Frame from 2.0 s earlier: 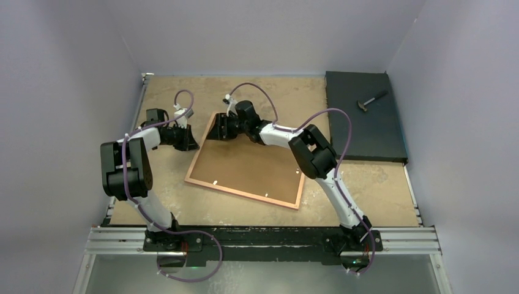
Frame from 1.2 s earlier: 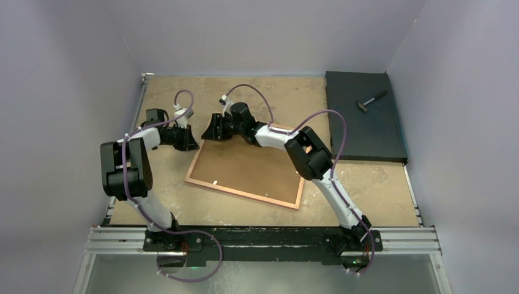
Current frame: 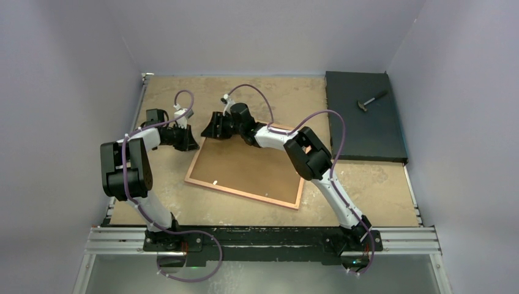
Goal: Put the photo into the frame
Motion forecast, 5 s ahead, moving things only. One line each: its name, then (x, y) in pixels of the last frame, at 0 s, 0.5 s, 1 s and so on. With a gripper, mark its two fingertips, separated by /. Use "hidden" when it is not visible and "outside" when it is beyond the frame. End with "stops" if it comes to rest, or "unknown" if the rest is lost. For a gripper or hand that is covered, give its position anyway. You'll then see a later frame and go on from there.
robot's left gripper: (199, 148)/(200, 148) (199, 148)/(200, 148) (200, 150)/(200, 150) (200, 151)/(201, 151) (200, 151)/(201, 152) (200, 152)/(201, 152) (200, 152)/(201, 152) (200, 152)/(201, 152) (198, 156)/(199, 157) (190, 151)/(192, 152) (195, 163)/(196, 164)
robot's right gripper: (202, 135)/(210, 135) (203, 138)/(214, 137) (200, 137)/(211, 137) (199, 137)/(210, 137) (202, 141)/(214, 140) (198, 143)/(210, 142) (198, 143)/(210, 142) (196, 141)/(209, 140) (197, 137)/(213, 135) (289, 118)/(308, 125) (293, 136)/(313, 142)

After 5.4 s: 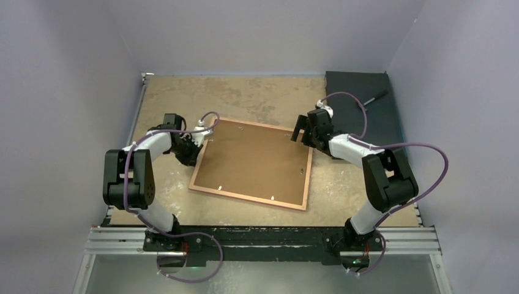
robot's left gripper: (195, 163)/(196, 164) (195, 164)/(196, 165) (201, 173)/(202, 174) (212, 192)/(214, 195) (188, 142)/(192, 145) (184, 144)/(187, 146) (189, 158)/(192, 159) (197, 163)/(199, 164) (193, 155)/(198, 158) (201, 163)/(204, 165) (202, 164)/(204, 165)
robot's right gripper: (295, 136)/(315, 142) (294, 140)/(314, 146) (269, 108)/(287, 111) (243, 101)/(260, 102) (251, 104)/(270, 106) (280, 160)/(299, 164) (274, 160)/(291, 166) (279, 141)/(296, 147) (284, 126)/(303, 132) (236, 154)/(252, 156) (207, 162)/(222, 164)

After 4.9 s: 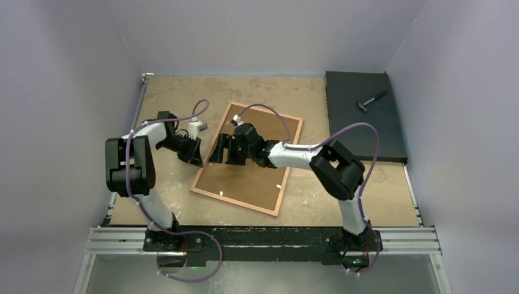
robot's left gripper: (202, 164)/(203, 165) (203, 164)/(204, 165) (203, 164)/(204, 165) (203, 164)/(204, 165) (203, 164)/(204, 165) (203, 164)/(204, 165) (203, 164)/(204, 165) (200, 159)/(201, 160) (199, 166)/(200, 166) (206, 169)/(206, 170) (212, 137)/(217, 139)
robot's right gripper: (210, 159)/(225, 161) (206, 163)/(219, 164) (207, 162)/(214, 163) (207, 162)/(213, 163) (208, 162)/(212, 162) (208, 161)/(211, 161) (206, 162)/(209, 162) (219, 135)/(230, 136) (278, 136)/(296, 141) (264, 117)/(281, 120) (233, 123)/(248, 124)

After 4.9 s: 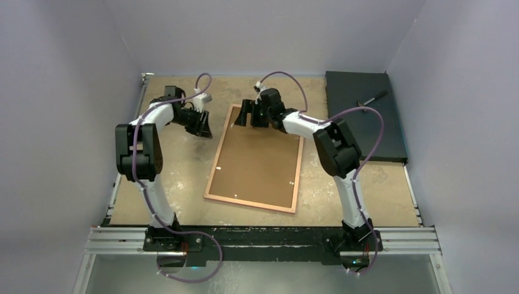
robot's left gripper: (208, 134)/(212, 136) (217, 138)/(219, 139) (219, 139)/(221, 140) (219, 139)/(221, 140) (220, 141)/(221, 141) (220, 141)/(221, 141) (219, 141)/(220, 142) (214, 148)/(215, 149) (213, 159)/(214, 160) (216, 163)/(217, 164) (214, 183)/(216, 185)
robot's right gripper: (237, 122)/(252, 123) (229, 122)/(241, 123) (226, 123)/(235, 124) (226, 123)/(233, 124) (224, 123)/(231, 125) (223, 124)/(229, 125) (219, 125)/(227, 126) (256, 109)/(273, 114) (289, 124)/(307, 131) (268, 108)/(286, 113) (225, 107)/(242, 108)

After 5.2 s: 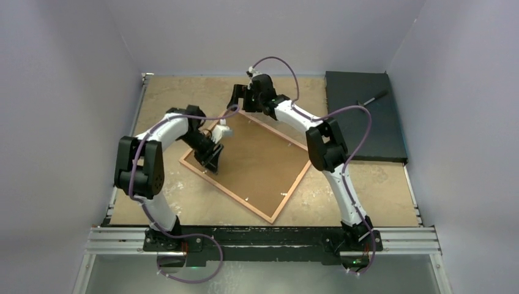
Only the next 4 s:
robot's left gripper: (215, 168)/(218, 172) (190, 127)/(195, 130) (191, 135)/(195, 137) (193, 150)/(196, 151) (184, 151)/(190, 154) (195, 160)/(198, 160) stops
robot's right gripper: (228, 107)/(245, 108) (259, 121)/(280, 123) (288, 170)/(308, 176) (286, 162)/(305, 169) (291, 145)/(312, 149) (238, 140)/(253, 140) (208, 149)/(216, 149) (203, 150)/(212, 150) (202, 149)/(210, 149)

